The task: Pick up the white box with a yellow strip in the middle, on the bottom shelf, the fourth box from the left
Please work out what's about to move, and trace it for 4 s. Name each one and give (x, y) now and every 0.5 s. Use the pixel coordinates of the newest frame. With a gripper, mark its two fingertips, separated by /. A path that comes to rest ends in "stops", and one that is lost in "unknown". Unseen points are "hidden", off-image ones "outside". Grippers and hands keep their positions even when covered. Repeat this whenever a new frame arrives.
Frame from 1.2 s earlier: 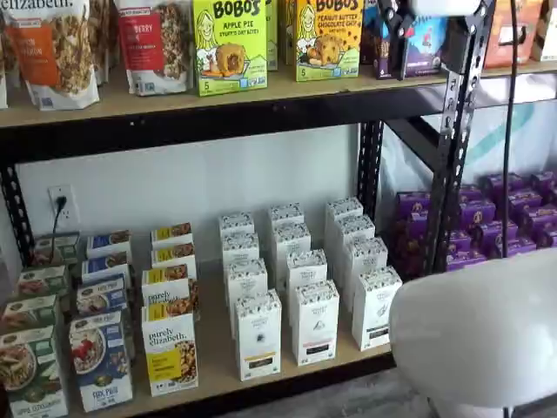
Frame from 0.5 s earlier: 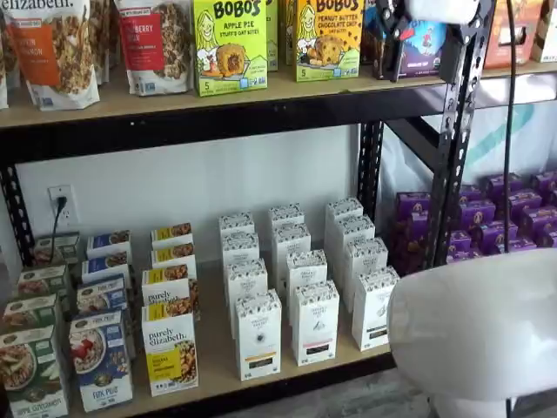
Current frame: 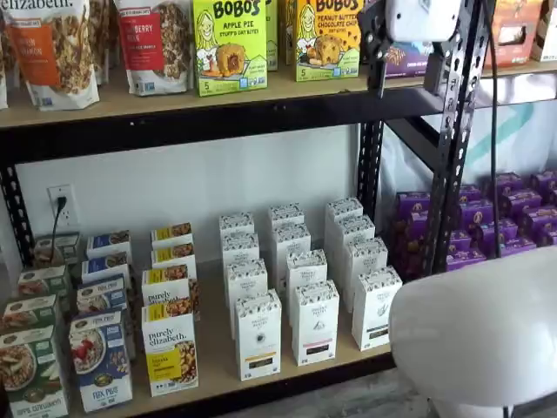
gripper: (376, 90)/(428, 88) (358, 117)/(406, 112) (333, 153)/(379, 146) (309, 187)/(352, 179) (293, 209)/(334, 201) (287, 220)/(325, 211) (280, 235)/(316, 226) (274, 250)/(310, 243) (271, 265)/(307, 257)

